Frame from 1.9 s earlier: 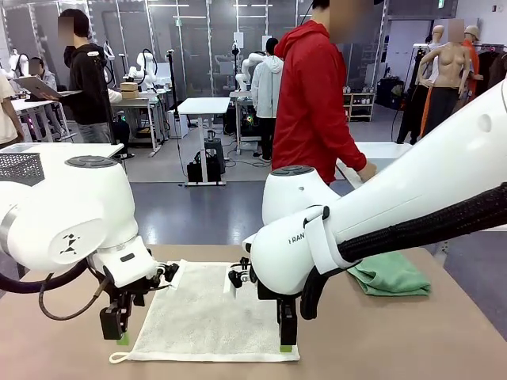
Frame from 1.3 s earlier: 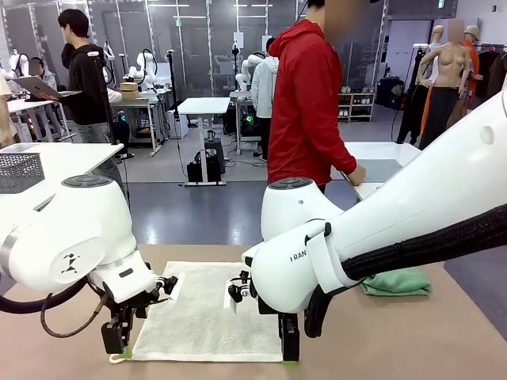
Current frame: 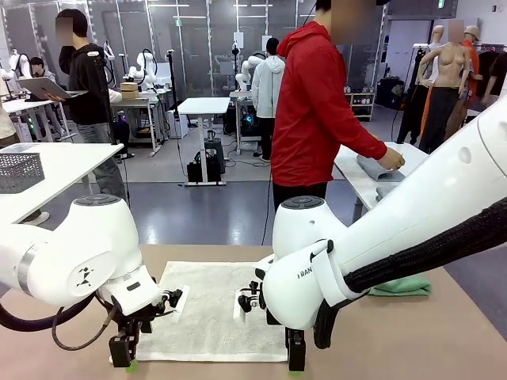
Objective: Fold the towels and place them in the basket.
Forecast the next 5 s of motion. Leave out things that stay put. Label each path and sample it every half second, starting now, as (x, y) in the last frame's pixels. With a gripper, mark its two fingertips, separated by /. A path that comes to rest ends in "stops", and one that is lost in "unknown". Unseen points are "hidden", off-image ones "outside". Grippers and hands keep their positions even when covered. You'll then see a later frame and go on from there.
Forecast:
robot's left gripper: (134, 372)/(149, 335) (133, 374)/(148, 337) (133, 374)/(147, 339) (136, 372)/(147, 341) (136, 368)/(145, 345) (139, 362)/(143, 351) (142, 357)/(142, 356) (142, 357)/(142, 355) (142, 357)/(142, 356) (141, 337)/(142, 336) (138, 319)/(139, 318)
robot's right gripper: (290, 340)/(292, 378) (290, 342)/(292, 378) (290, 346)/(291, 378) (290, 347)/(291, 375) (290, 349)/(291, 372) (290, 352)/(291, 369) (289, 356)/(289, 361) (288, 357)/(288, 358) (288, 357)/(288, 358) (286, 339)/(286, 341) (284, 320)/(284, 322)

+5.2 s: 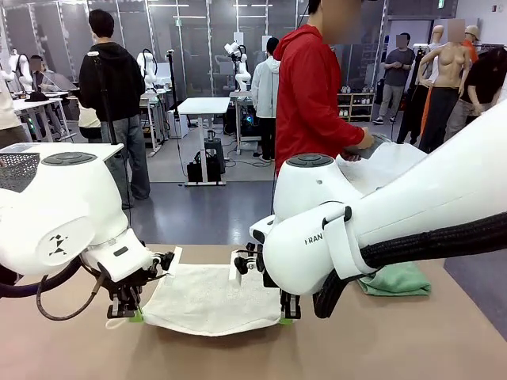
white towel: (217, 300) (218, 295) (219, 291) (220, 287) (222, 284) stops
robot's left gripper: (138, 320)/(138, 319) (139, 311)/(139, 310) (152, 281)/(152, 280) (156, 268)/(156, 267) (165, 261)/(165, 260) (167, 261)/(167, 260) (167, 264)/(168, 261) (165, 258)/(167, 243) (148, 249)/(154, 232) (118, 248)/(131, 226) (113, 255)/(125, 232)
robot's right gripper: (285, 322)/(285, 323) (285, 314)/(285, 316) (288, 282)/(288, 283) (286, 270)/(286, 271) (285, 265)/(285, 266) (282, 265)/(282, 265) (283, 265)/(283, 267) (282, 248)/(284, 261) (281, 233)/(283, 248) (289, 235)/(275, 246) (285, 251)/(258, 252)

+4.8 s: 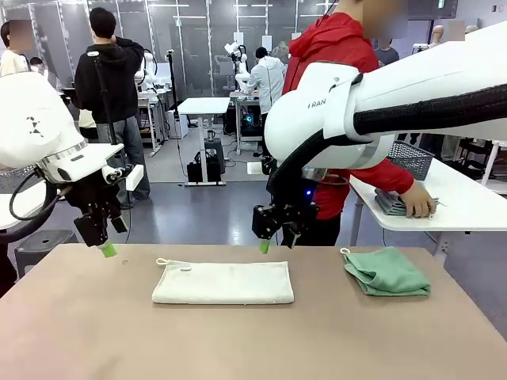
robot's left gripper: (111, 255)/(123, 232) (110, 239)/(122, 217) (76, 222)/(93, 200) (75, 226)/(92, 203) stops
robot's right gripper: (288, 246)/(263, 250) (286, 250)/(259, 252) (286, 249)/(260, 251) (287, 248)/(259, 251) (294, 244)/(256, 245) (307, 258)/(270, 254) (314, 272)/(280, 266) (310, 276)/(278, 270) (310, 276)/(279, 270) (305, 280)/(273, 276) (303, 280)/(273, 277)

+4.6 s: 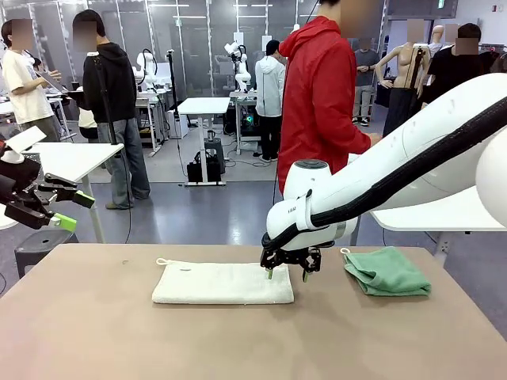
white towel: (223, 283) (223, 283) (223, 283) (223, 283) (223, 283) (225, 283) (235, 283) (246, 283) (245, 281) (241, 279) (236, 277)
robot's right gripper: (304, 280)/(272, 276) (301, 281)/(274, 278) (296, 282)/(275, 280) (295, 282)/(275, 279) (289, 281)/(280, 280) (289, 281)/(288, 281) (290, 281)/(290, 281) (307, 281)/(306, 281) (319, 271)/(318, 271) (286, 251)/(285, 251) (243, 249)/(243, 249)

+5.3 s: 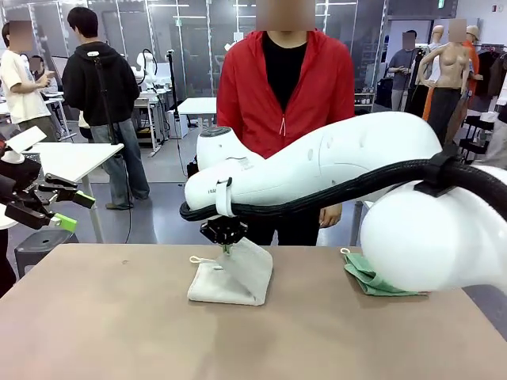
robot's right gripper: (228, 251)/(227, 251) (218, 259)/(217, 259) (208, 260)/(207, 260) (206, 264)/(200, 263) (207, 260)/(192, 259) (231, 243)/(201, 240) (260, 254)/(227, 245) (266, 258)/(234, 249) stops

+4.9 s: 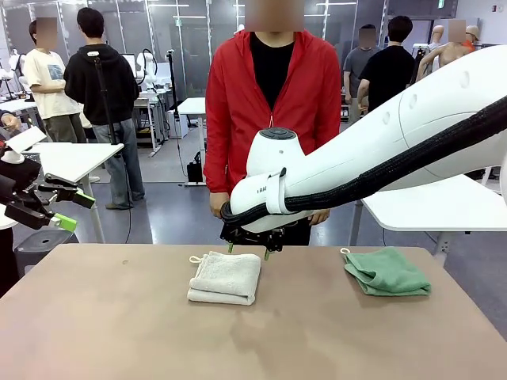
white towel: (225, 279) (225, 279) (225, 279) (225, 279) (225, 279) (225, 279) (225, 279) (225, 279) (225, 279) (248, 274) (308, 260)
robot's right gripper: (265, 258)/(232, 249) (267, 269)/(234, 261) (269, 277)/(237, 269) (270, 280)/(239, 270) (266, 280)/(240, 272) (261, 279)/(242, 272) (252, 277)/(247, 275) (250, 275)/(248, 274) (250, 275)/(248, 274) (262, 265)/(260, 265) (310, 232)/(308, 232)

